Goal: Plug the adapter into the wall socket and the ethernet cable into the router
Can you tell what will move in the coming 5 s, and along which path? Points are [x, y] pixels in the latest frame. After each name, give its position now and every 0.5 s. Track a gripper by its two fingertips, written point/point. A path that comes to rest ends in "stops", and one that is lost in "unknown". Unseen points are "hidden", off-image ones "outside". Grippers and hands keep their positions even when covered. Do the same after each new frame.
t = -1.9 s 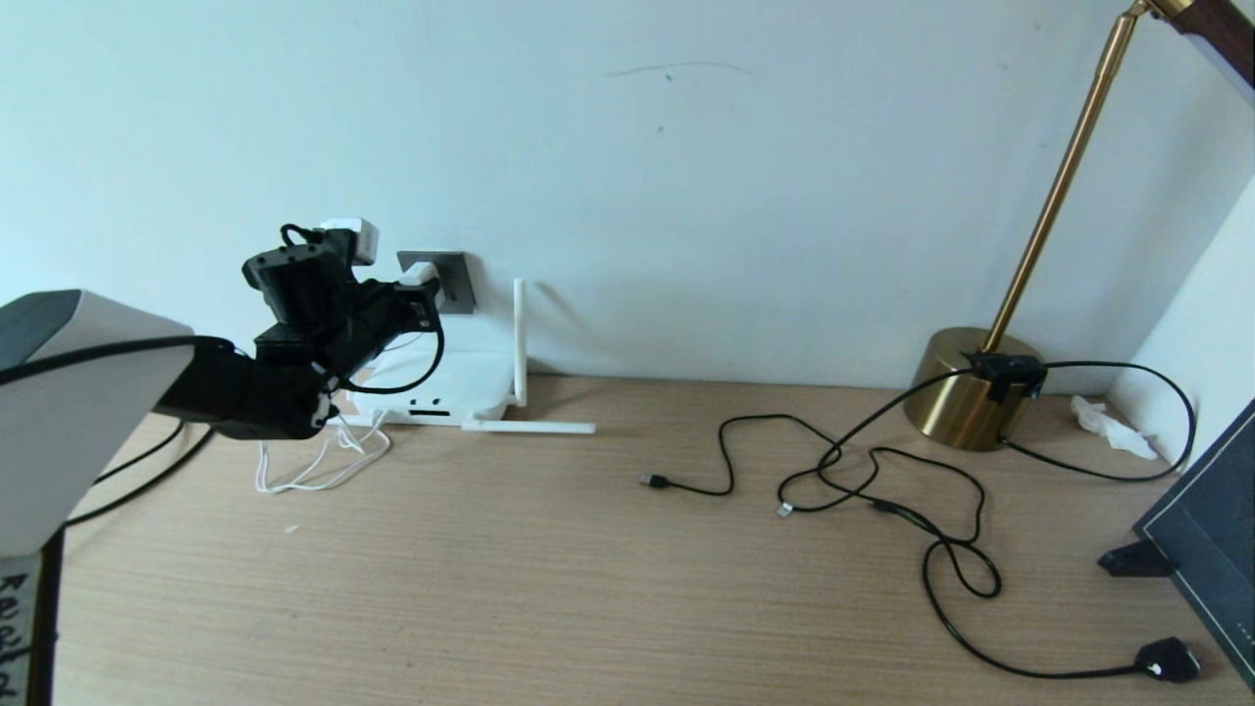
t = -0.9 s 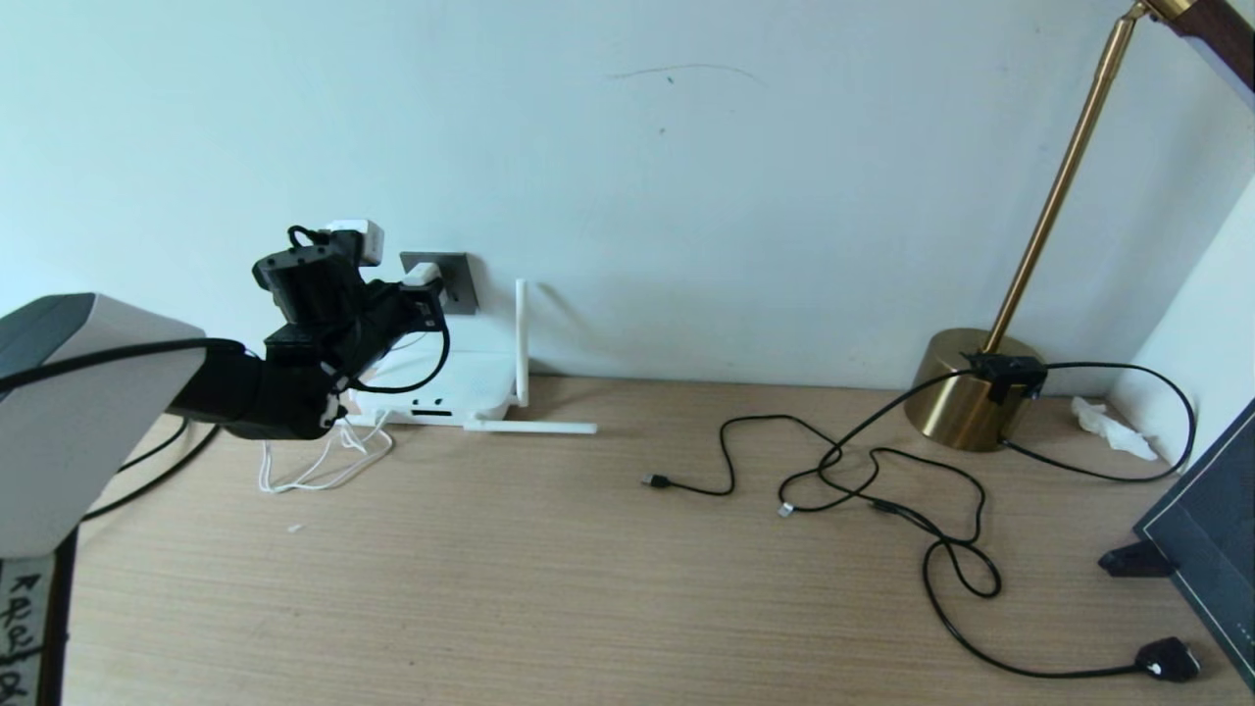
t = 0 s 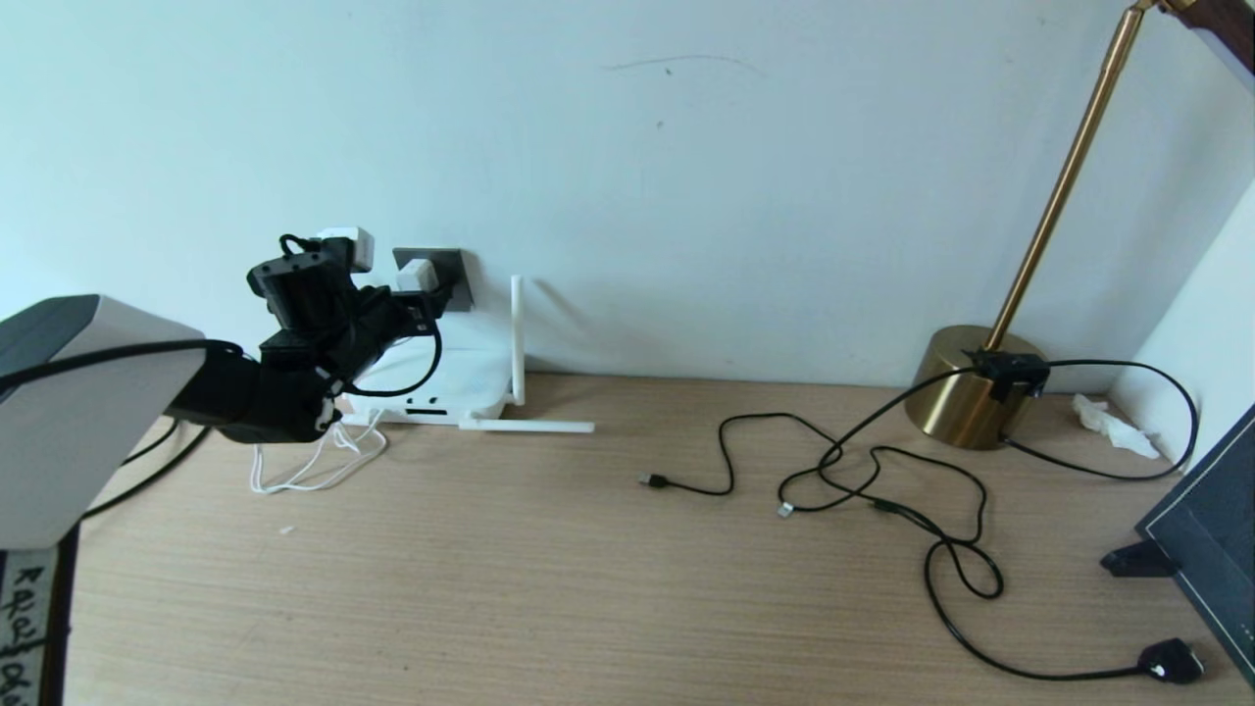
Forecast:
robot's left gripper: [385, 287]/[445, 286] [387, 289]/[457, 289] [386, 296]/[462, 296] [345, 305]/[398, 305] [246, 393]/[250, 393] [20, 534]/[26, 533] outside outside outside outside/[30, 699] outside/[58, 696]

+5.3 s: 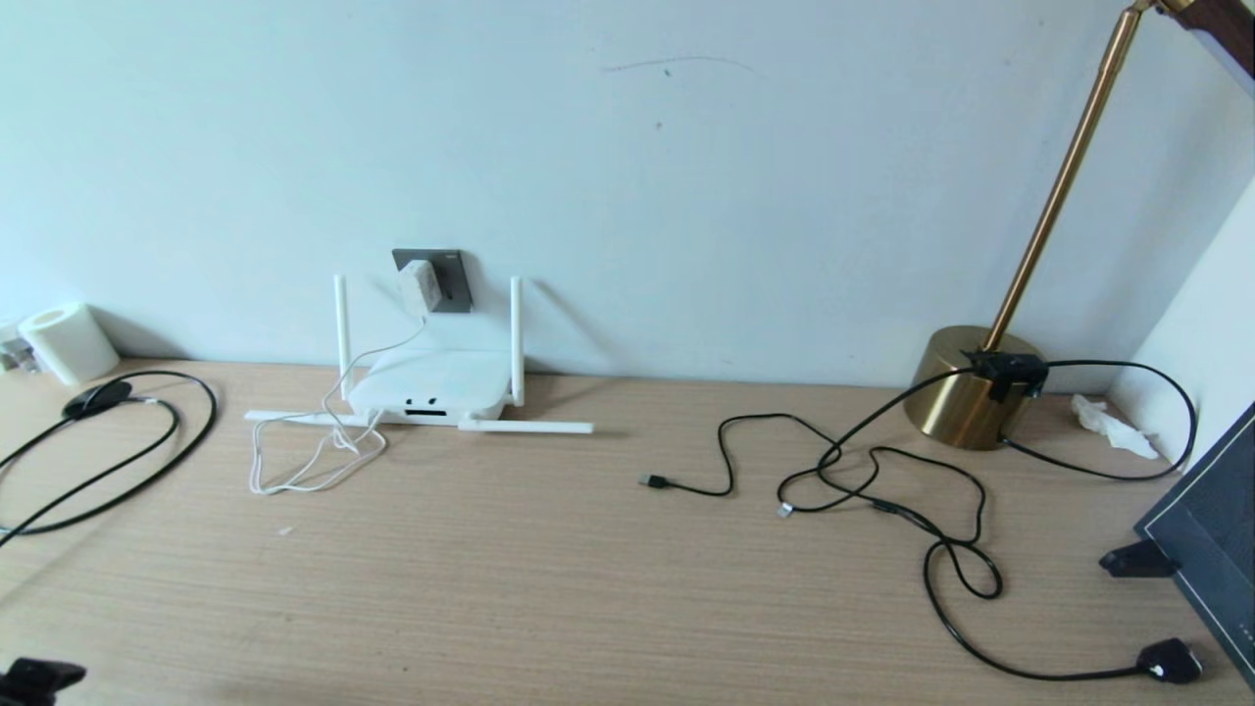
robot's left gripper: outside/[41, 696] outside outside outside outside outside outside outside outside outside outside

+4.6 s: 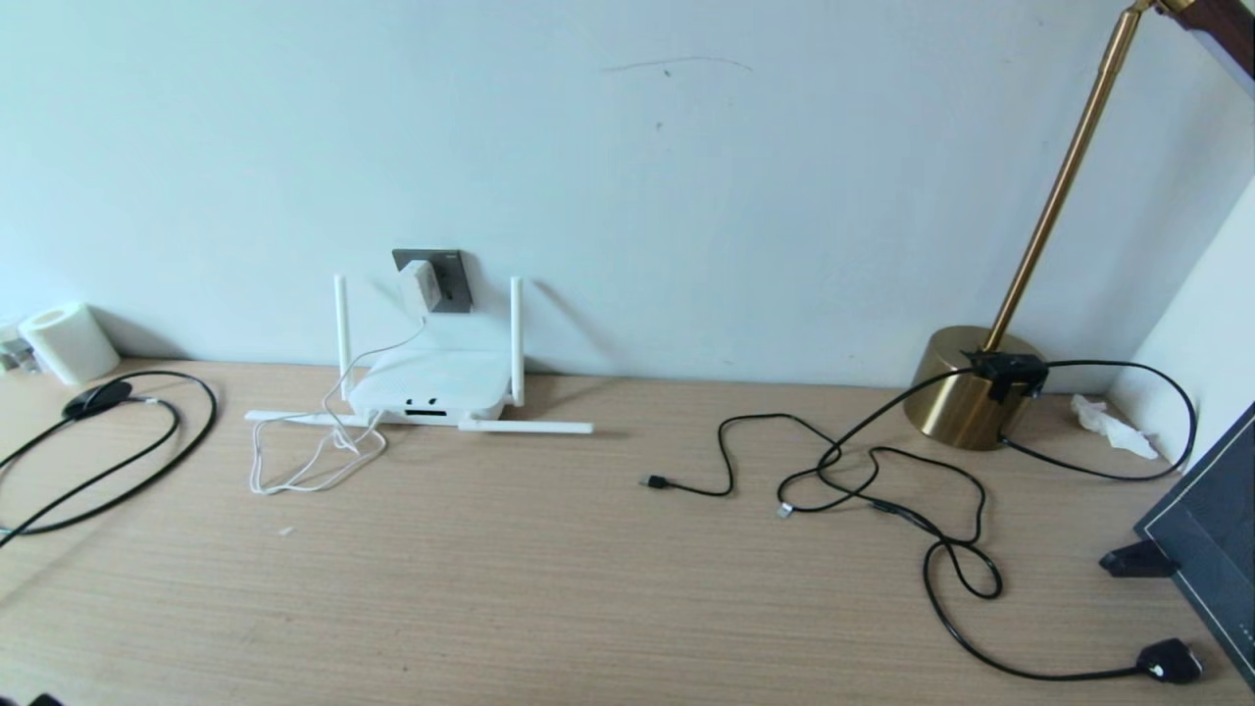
black ethernet cable: [106, 467] [106, 467] [106, 467] [106, 467] [106, 467] [107, 463] [111, 461] [120, 472] [158, 471] [199, 464] [206, 463]
robot's left gripper: outside outside outside outside outside outside outside outside [219, 641]/[224, 637] [366, 595]/[392, 573] [322, 604]/[397, 549]

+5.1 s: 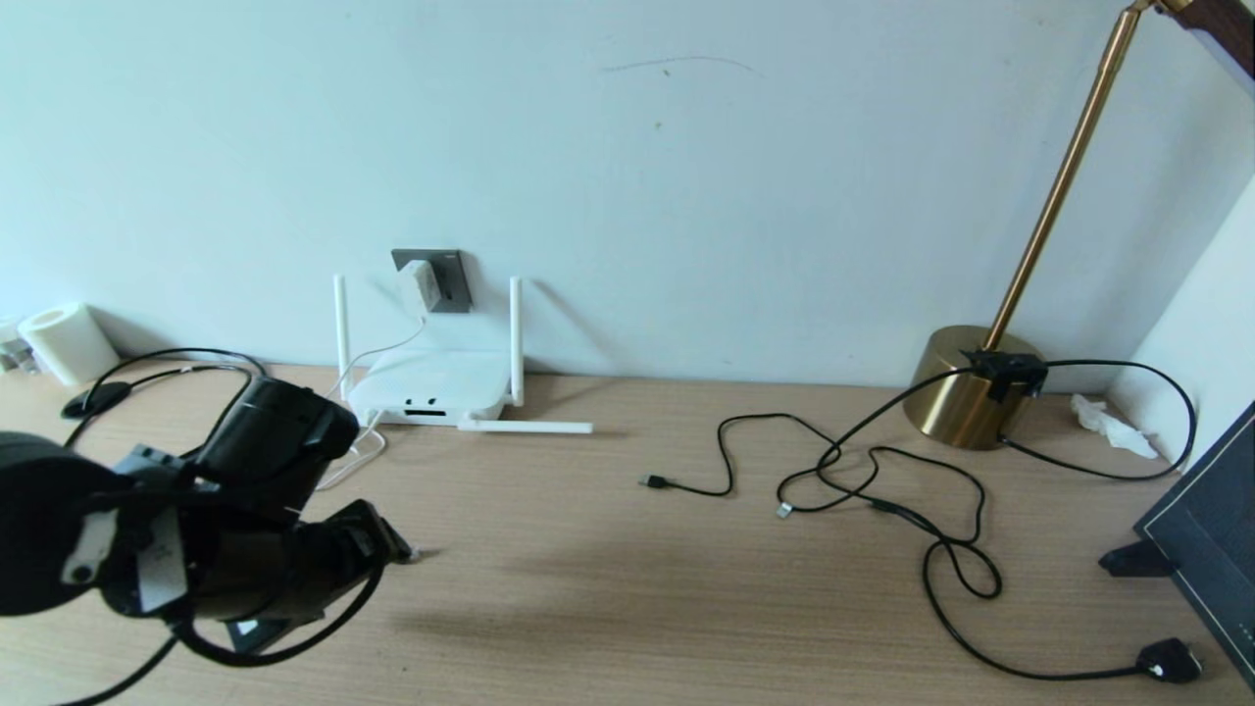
robot's left gripper: [306, 600]/[389, 545] [162, 484]/[281, 492] [231, 449]/[268, 559] [304, 462]/[273, 588] [346, 510]/[289, 621] [379, 509]/[327, 608] [398, 511]/[349, 603] [402, 507]/[356, 596] [403, 510]/[357, 599] [401, 515]/[357, 598] [381, 547]/[372, 563]

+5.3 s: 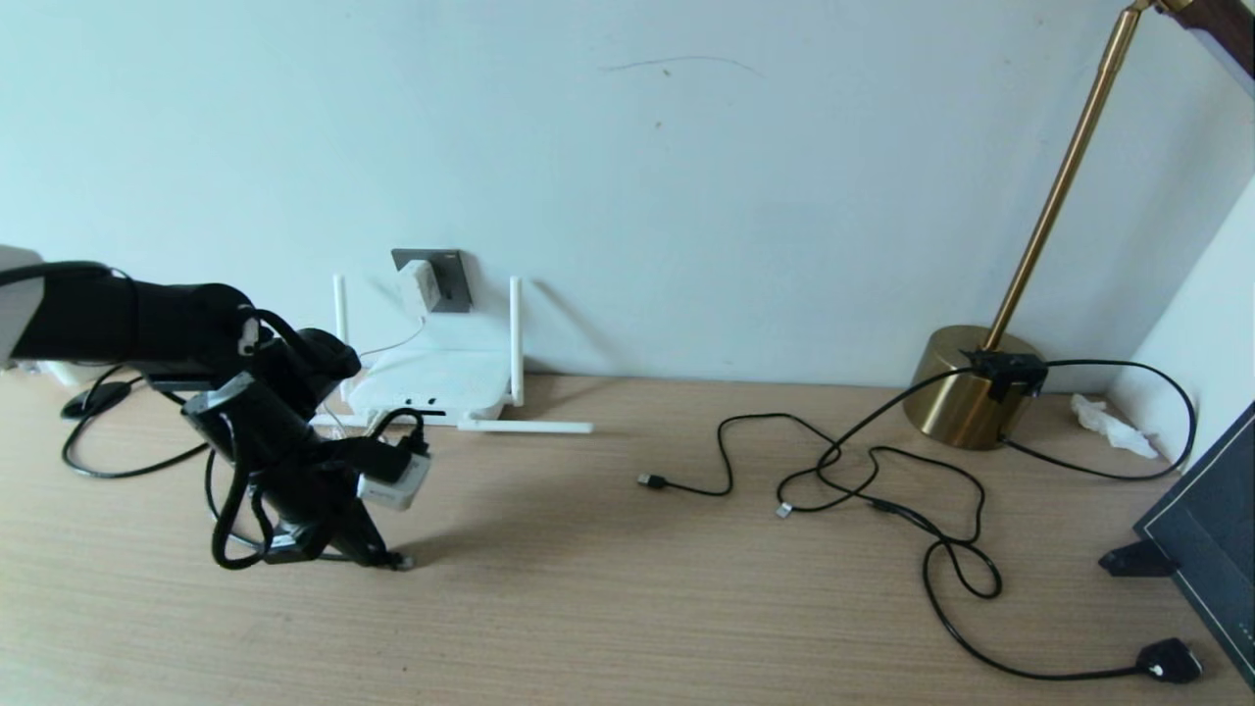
black ethernet cable: [210, 465] [221, 439] [247, 420] [284, 414] [303, 412] [320, 410] stops
robot's left gripper: [374, 557]/[372, 560] [385, 526]/[383, 529] [473, 418]/[472, 422] [559, 382]/[559, 386] [593, 386]/[592, 391] [599, 367]/[598, 372] [596, 374]/[595, 380] [615, 358]/[614, 364] [619, 372]/[619, 377] [621, 373]/[621, 379] [630, 380]/[630, 386]
robot's right gripper: outside outside outside [1228, 622]/[1229, 621] [921, 447]/[920, 448] [750, 392]/[759, 408] [663, 358]/[698, 394] [641, 362]/[685, 409] [628, 357]/[678, 410] [638, 376]/[667, 405] [636, 379]/[637, 380]

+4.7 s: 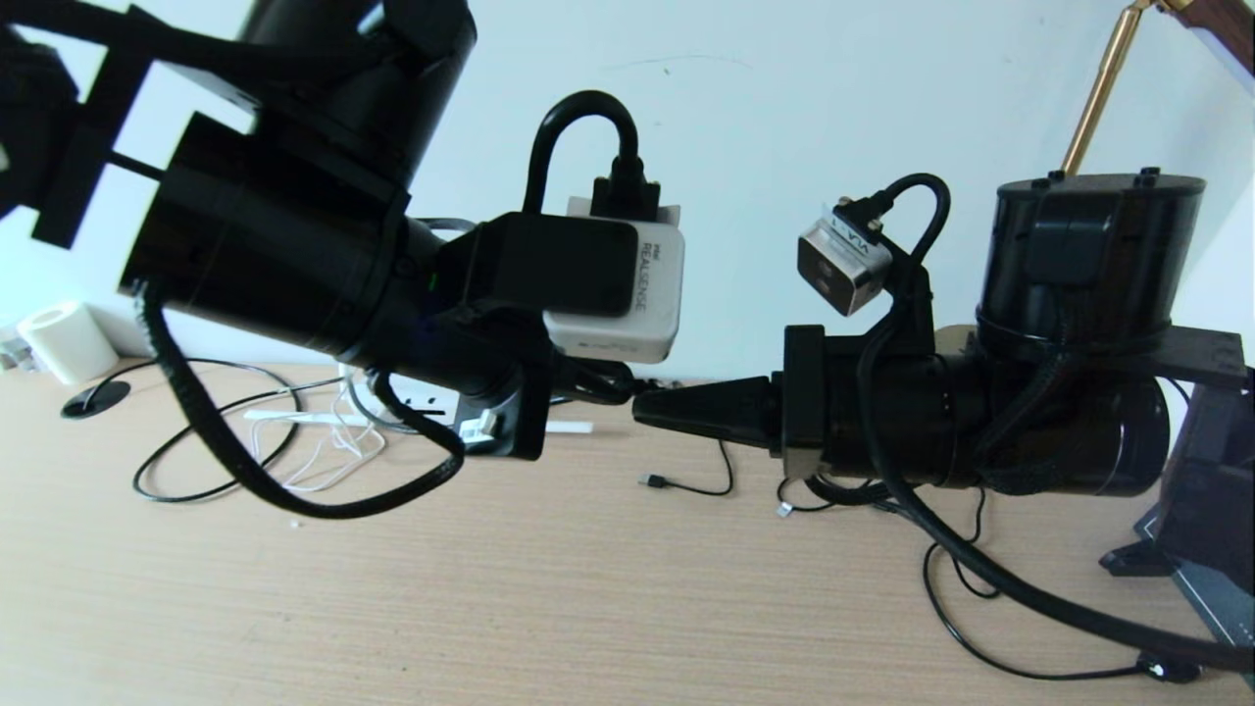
black ethernet cable: [329, 414] [329, 414] [329, 415] [329, 417] [326, 421] [326, 423] [326, 425] [328, 423] [343, 386] stops
robot's left gripper: [627, 375]/[626, 380] [627, 379]/[627, 385] [613, 366]/[613, 372] [617, 379]/[617, 384] [613, 389]/[613, 395] [607, 396]/[607, 402] [606, 400]/[606, 406] [606, 350]/[602, 448] [553, 308]/[554, 472] [559, 168]/[608, 366] [580, 208]/[617, 404]
robot's right gripper: [642, 397]/[643, 398] [637, 383]/[638, 384] [637, 408]/[650, 420] [618, 384]/[659, 422] [611, 378]/[662, 422] [637, 404]/[642, 408] [636, 405]/[642, 410] [638, 402]/[643, 407] [668, 299]/[670, 311] [675, 298]/[676, 313] [656, 291]/[657, 307]

